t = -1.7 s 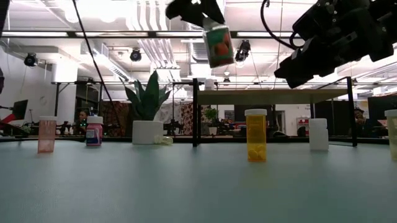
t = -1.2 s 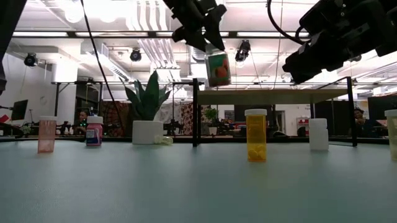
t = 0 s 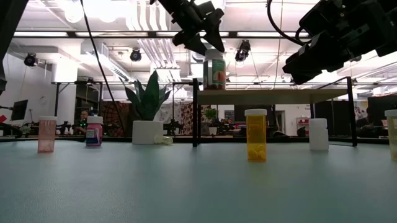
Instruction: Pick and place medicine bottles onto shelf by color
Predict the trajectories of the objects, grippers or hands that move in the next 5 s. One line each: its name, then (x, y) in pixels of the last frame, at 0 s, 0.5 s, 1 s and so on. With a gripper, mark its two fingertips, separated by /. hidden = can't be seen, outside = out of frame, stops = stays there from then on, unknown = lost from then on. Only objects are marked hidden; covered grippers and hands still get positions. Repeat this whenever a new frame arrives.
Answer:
green-labelled vitamin bottle: (215, 69) (215, 69) (215, 69) (215, 69) (215, 69) (218, 70) (241, 70) (264, 70) (270, 69) stops
robot's left gripper: (209, 55)/(221, 51) (208, 17)/(214, 6) outside outside outside outside outside outside outside (168, 31)/(173, 26) (95, 99)/(113, 101)
robot's right gripper: (285, 68)/(285, 68) (275, 60)/(275, 60) (246, 9)/(246, 9) (231, 25)/(231, 25) (213, 45)/(213, 45) (214, 54)/(214, 54) (239, 61)/(239, 61) (265, 53)/(265, 53) (260, 25)/(260, 25) (272, 33)/(272, 33) (275, 36)/(275, 36)

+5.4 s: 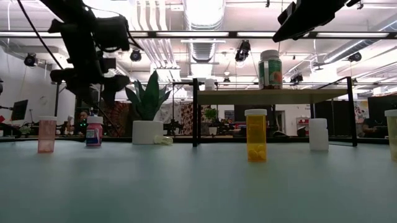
pink bottle with blue label: (94, 131) (100, 126) (105, 122) (118, 105) (167, 58) (209, 55) (215, 70) (214, 75) stops
robot's left gripper: (92, 107)/(110, 110) (90, 117)/(107, 123) (95, 120)/(104, 123) (115, 93)/(124, 95) (170, 38)/(177, 37) (207, 42)/(215, 41) (211, 62)/(219, 62) (208, 68)/(217, 67) (206, 58)/(217, 59) (203, 45)/(210, 44) (204, 55)/(208, 55)
robot's right gripper: (275, 38)/(275, 38) (275, 38)/(275, 38) (276, 41)/(276, 41) (280, 47)/(280, 47) (288, 51)/(288, 51) (306, 30)/(306, 30) (308, 29)/(308, 29) (308, 29)/(308, 29) (305, 26)/(305, 27) (259, 10)/(259, 10) (215, 26)/(215, 26)

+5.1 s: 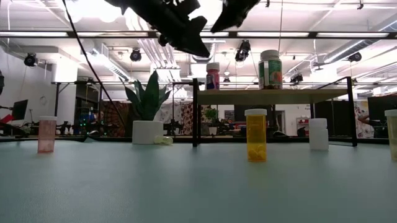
robot's left gripper: (205, 56)/(208, 56) (210, 64)/(210, 64) (206, 67)/(206, 67) (209, 67)/(209, 67) (204, 70)/(204, 70) (207, 68)/(207, 68) (207, 71)/(207, 71) (206, 73)/(206, 73) (207, 69)/(207, 69) (203, 69)/(203, 69) (195, 60)/(195, 60)
robot's right gripper: (212, 35)/(212, 35) (211, 66)/(211, 66) (220, 63)/(220, 63) (214, 68)/(214, 68) (223, 71)/(223, 71) (223, 72)/(223, 72) (223, 69)/(223, 69) (223, 63)/(223, 63) (225, 72)/(225, 72) (217, 57)/(217, 57) (214, 67)/(214, 67)

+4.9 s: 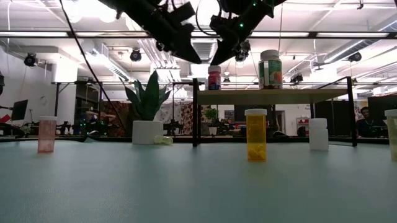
pink bottle with blue label: (214, 78) (225, 77) (227, 77) (228, 77) (228, 77) (228, 77) (228, 77) (228, 77) (247, 83) (251, 84) (251, 84)
robot's left gripper: (199, 63)/(199, 63) (181, 44)/(181, 44) (174, 35)/(174, 35) stops
robot's right gripper: (213, 66)/(213, 66) (224, 65)/(224, 65) (225, 58)/(225, 58) (230, 64)/(230, 64) (228, 59)/(228, 59) (231, 65)/(231, 65) (233, 64)/(233, 64) (221, 67)/(221, 67) (225, 67)/(225, 67) (236, 61)/(236, 61) (252, 72)/(245, 69)

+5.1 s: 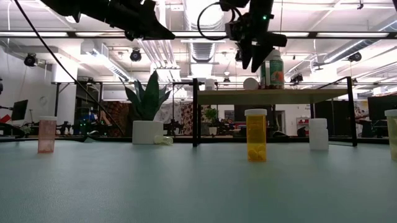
pink bottle with blue label: (251, 84) (251, 85) (250, 85) (251, 85) (245, 83) (234, 81) (224, 79) (222, 82) (222, 84) (223, 58) hidden
robot's left gripper: (174, 38)/(174, 38) (174, 38)/(174, 38) (174, 38)/(174, 38) (174, 38)/(174, 38) (174, 38)/(174, 38) (174, 37)/(174, 37) (174, 37)/(174, 37) (174, 37)/(174, 37) (174, 37)/(174, 37) (178, 26)/(178, 26) outside
robot's right gripper: (254, 72)/(246, 70) (256, 82)/(247, 80) (252, 85)/(244, 82) (251, 91)/(244, 88) (233, 76)/(228, 75) (212, 60)/(211, 64) (215, 67)/(214, 72) (220, 74)/(218, 77) (228, 84)/(225, 85) (229, 37)/(225, 44) outside

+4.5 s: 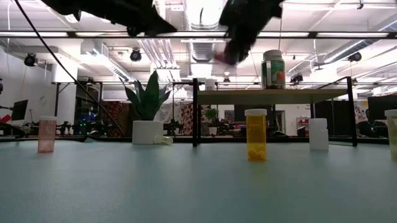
pink bottle with blue label: (223, 58) hidden hidden hidden hidden hidden (238, 67) (240, 74) (239, 76) stops
robot's left gripper: (176, 30)/(176, 30) outside outside outside outside outside (236, 58)/(243, 56) (237, 63)/(244, 60) (235, 69)/(243, 67) (231, 68)/(242, 64) (223, 39)/(231, 34)
robot's right gripper: (227, 50)/(224, 55) outside outside outside outside outside/(257, 12) (291, 12)/(285, 25) (289, 16)/(284, 28) (289, 20)/(283, 32) (289, 19)/(283, 32) (290, 18)/(285, 37)

